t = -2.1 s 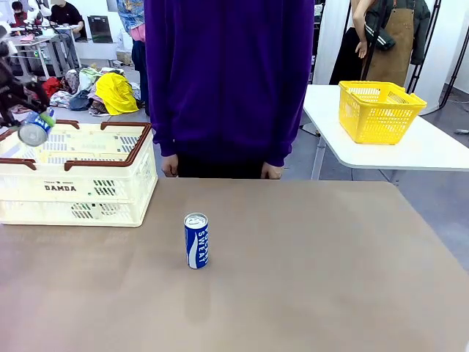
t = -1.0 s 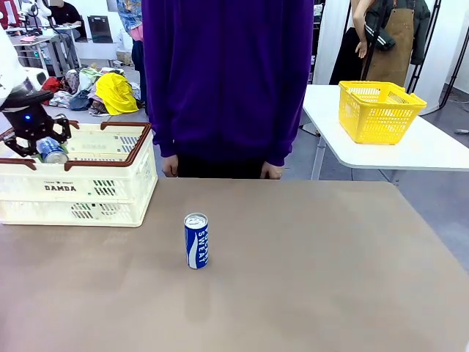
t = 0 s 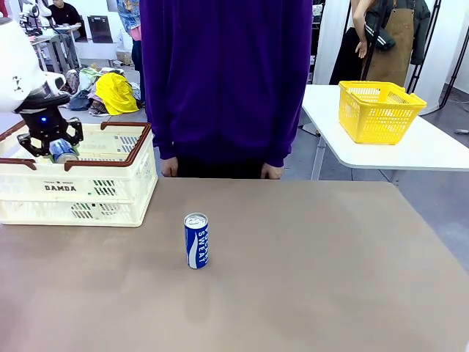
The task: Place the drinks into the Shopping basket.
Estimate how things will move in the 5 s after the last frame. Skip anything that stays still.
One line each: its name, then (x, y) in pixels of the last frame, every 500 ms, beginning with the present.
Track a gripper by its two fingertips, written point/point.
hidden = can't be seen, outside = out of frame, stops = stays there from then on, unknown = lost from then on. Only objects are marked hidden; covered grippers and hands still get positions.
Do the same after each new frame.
blue and white drink can: (64, 153) (42, 192) (42, 194) (40, 200) (38, 205) (35, 208) stops
robot's left gripper: (76, 155)/(55, 162) (81, 147)/(47, 159) (85, 137)/(51, 149) (133, 92)/(99, 111) (108, 107)/(103, 130) outside outside outside outside (10, 99)/(30, 145) (153, 186)/(125, 208)

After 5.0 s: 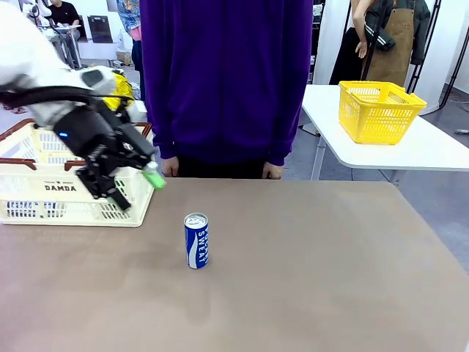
blue and white drink can: (196, 241) (196, 241) (196, 241) (196, 241) (196, 241) (196, 241) (196, 241) (196, 241) (196, 230) (193, 205) (173, 184)
robot's left gripper: (153, 186)/(125, 208) (211, 210)/(173, 216) (212, 219)/(177, 213) (213, 222)/(179, 217) (210, 236)/(176, 230) (212, 242)/(178, 235) (211, 239)/(180, 232) (206, 241)/(186, 235) (207, 241)/(186, 235) (204, 200)/(182, 198) (185, 180)/(162, 180)

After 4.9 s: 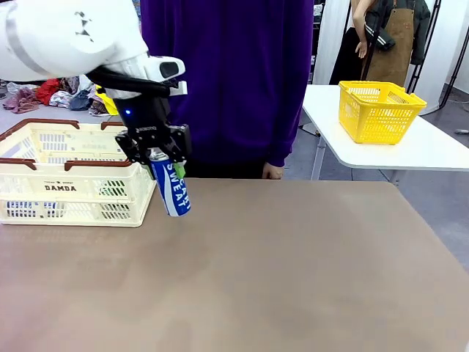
blue and white drink can: (170, 183) (182, 191) (138, 111) (84, 78) (60, 119) (62, 155) (71, 169) (75, 192) (73, 205) (71, 209) (71, 209)
robot's left gripper: (180, 177)/(158, 178) (193, 183)/(170, 183) (145, 102)/(123, 104) (97, 68)/(75, 72) (62, 113)/(40, 117) (76, 154)/(55, 160) (84, 168)/(64, 174) (88, 169)/(59, 178) (87, 154)/(53, 165) (87, 104)/(52, 124) (49, 73)/(25, 113)

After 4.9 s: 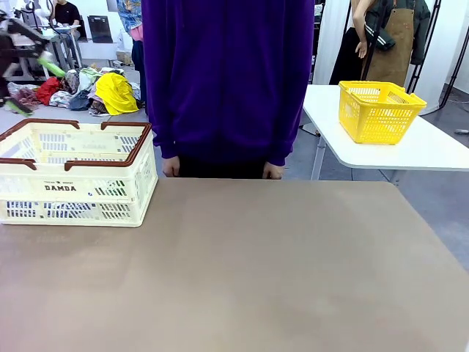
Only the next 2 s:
robot's left gripper: (64, 79)/(35, 114) outside outside outside outside

